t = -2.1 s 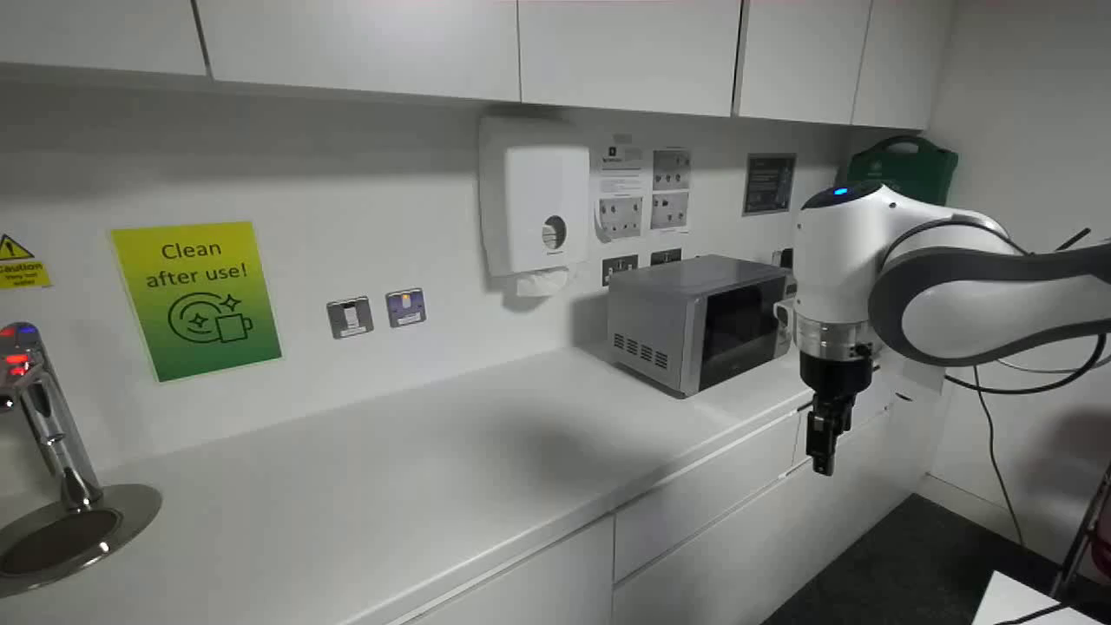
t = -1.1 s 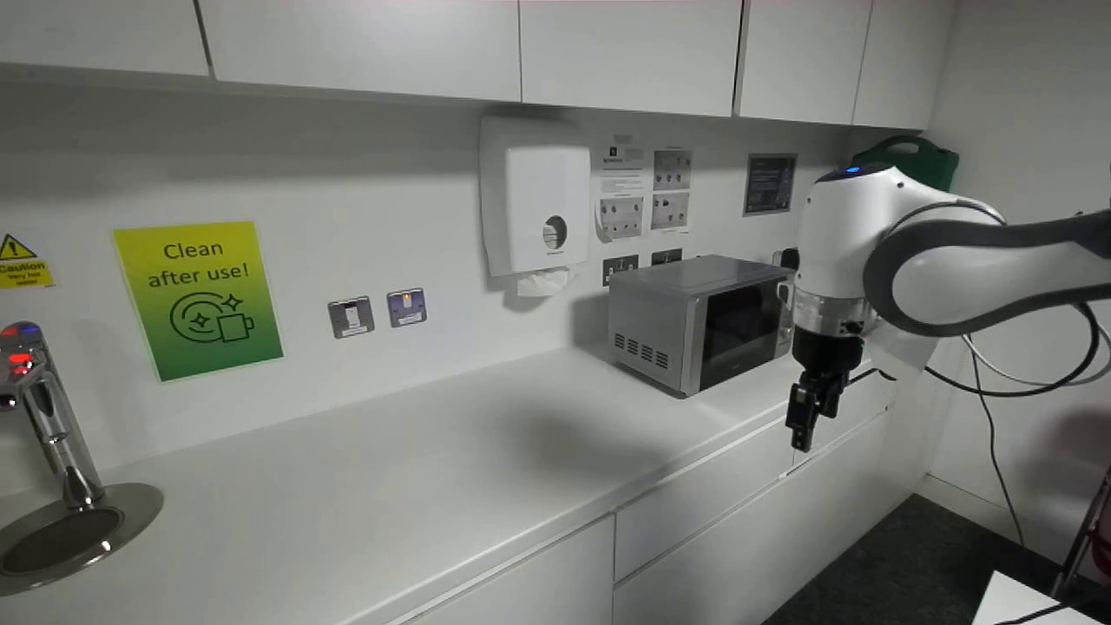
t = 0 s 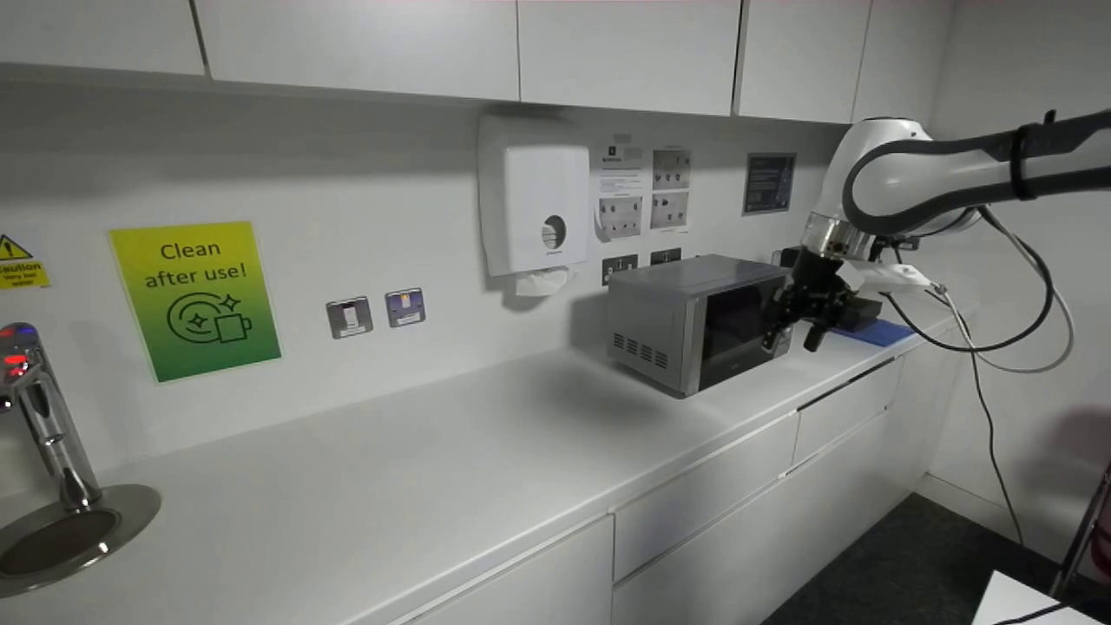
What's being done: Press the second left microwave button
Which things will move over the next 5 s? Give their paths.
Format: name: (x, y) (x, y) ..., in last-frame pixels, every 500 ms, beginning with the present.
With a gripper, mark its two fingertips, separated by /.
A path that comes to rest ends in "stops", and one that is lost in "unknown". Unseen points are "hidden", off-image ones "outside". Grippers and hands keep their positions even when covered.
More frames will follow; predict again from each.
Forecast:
gripper: (807, 350)/(768, 352) (788, 326)/(750, 316) (792, 308)/(759, 286) (787, 308)/(755, 285) (787, 308)/(755, 285) (787, 308)/(755, 285) (786, 308)/(755, 285) (778, 303)/(752, 270) (774, 313)/(753, 278) stops

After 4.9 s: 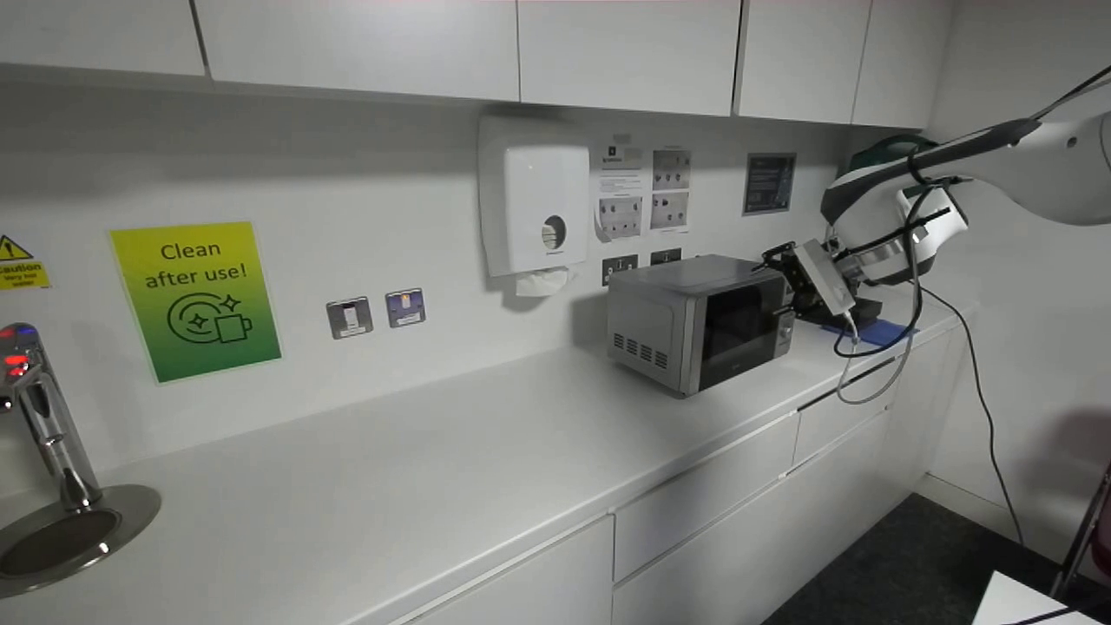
gripper: (774, 312)/(753, 277) (774, 310)/(754, 275) (791, 264)/(778, 228) (805, 266)/(800, 233) (787, 322)/(782, 290) (777, 326)/(775, 290) (777, 327)/(774, 292) (799, 316)/(800, 281) (812, 310)/(813, 277) (801, 310)/(801, 293) (800, 310)/(800, 310)

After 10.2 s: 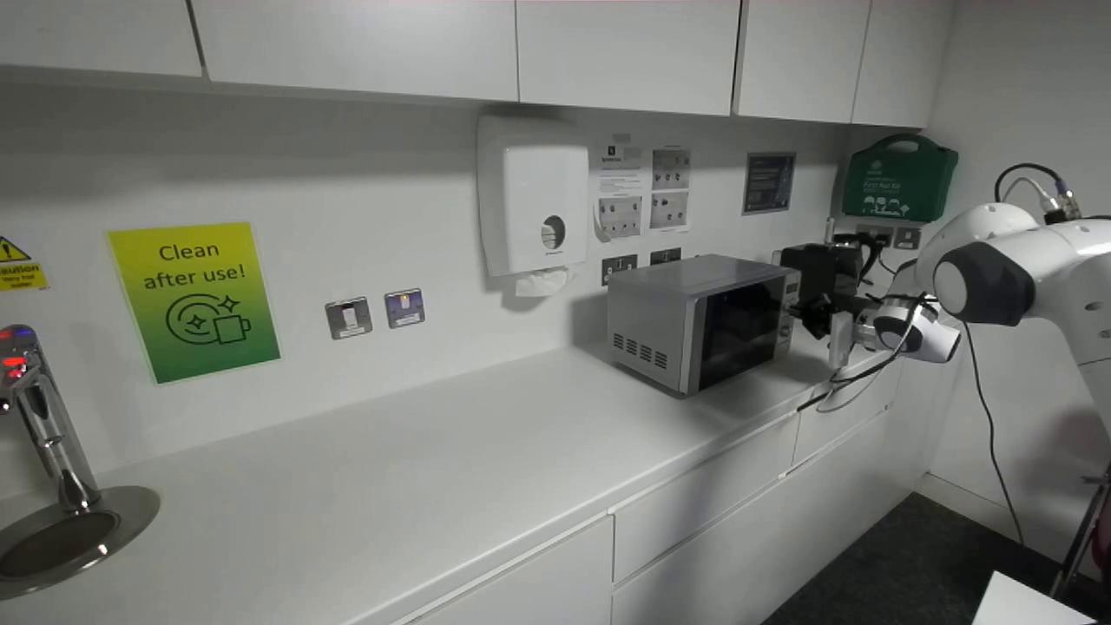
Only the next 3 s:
gripper: (787, 311)/(787, 311) (788, 312)/(788, 312) (785, 313)/(785, 313) (786, 316)/(786, 316) (792, 310)/(792, 310) (858, 339)/(858, 339) (920, 376)/(920, 376)

